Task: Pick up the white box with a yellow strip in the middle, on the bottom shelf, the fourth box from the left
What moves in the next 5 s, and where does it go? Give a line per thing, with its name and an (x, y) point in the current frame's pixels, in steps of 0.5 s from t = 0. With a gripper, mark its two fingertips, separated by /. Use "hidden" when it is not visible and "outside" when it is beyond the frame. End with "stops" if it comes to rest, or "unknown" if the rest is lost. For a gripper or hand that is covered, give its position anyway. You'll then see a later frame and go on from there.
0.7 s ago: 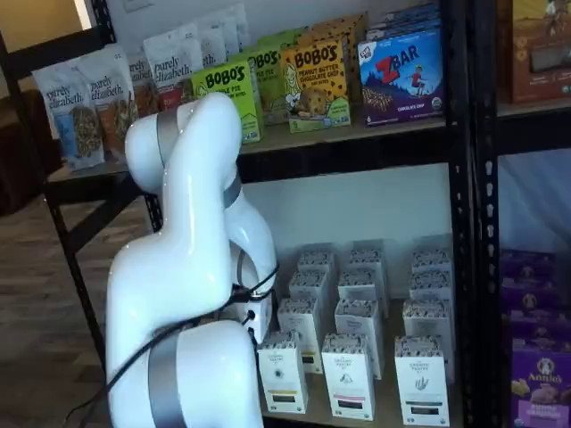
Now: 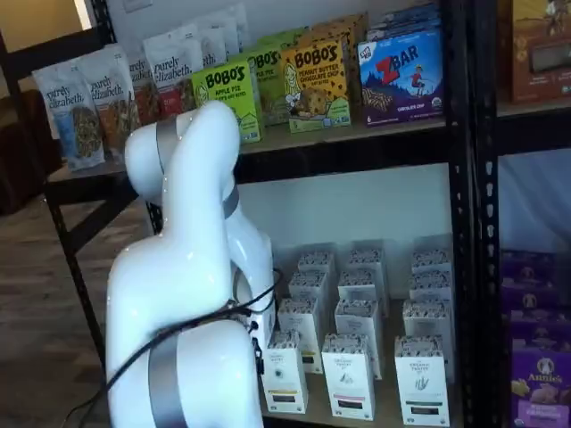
gripper: (260, 369)/(269, 338) (264, 361)/(272, 331) (267, 354)/(276, 325) (268, 353)/(277, 325) (270, 355)/(278, 327) (273, 359)/(281, 332) (275, 362)/(283, 335) (277, 362)/(283, 340) stops

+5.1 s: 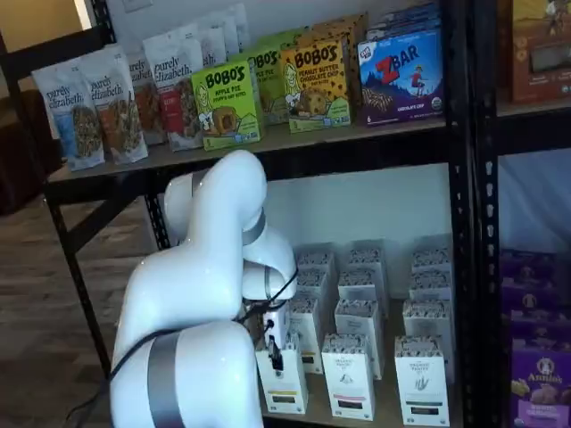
white box with yellow strip: (283, 373) (281, 375) (278, 377) (274, 379) (269, 383) (265, 390) (262, 393) (264, 393) (265, 388) (264, 378) (262, 367)
gripper: (279, 362)/(284, 344) (276, 364)/(281, 346) (273, 364)/(278, 347) (269, 365)/(275, 346) (263, 368)/(269, 349) (258, 378)/(264, 359) (256, 381)/(262, 362) (258, 381)/(264, 362) (258, 374)/(265, 354) (257, 362)/(263, 342) (256, 345)/(263, 326)

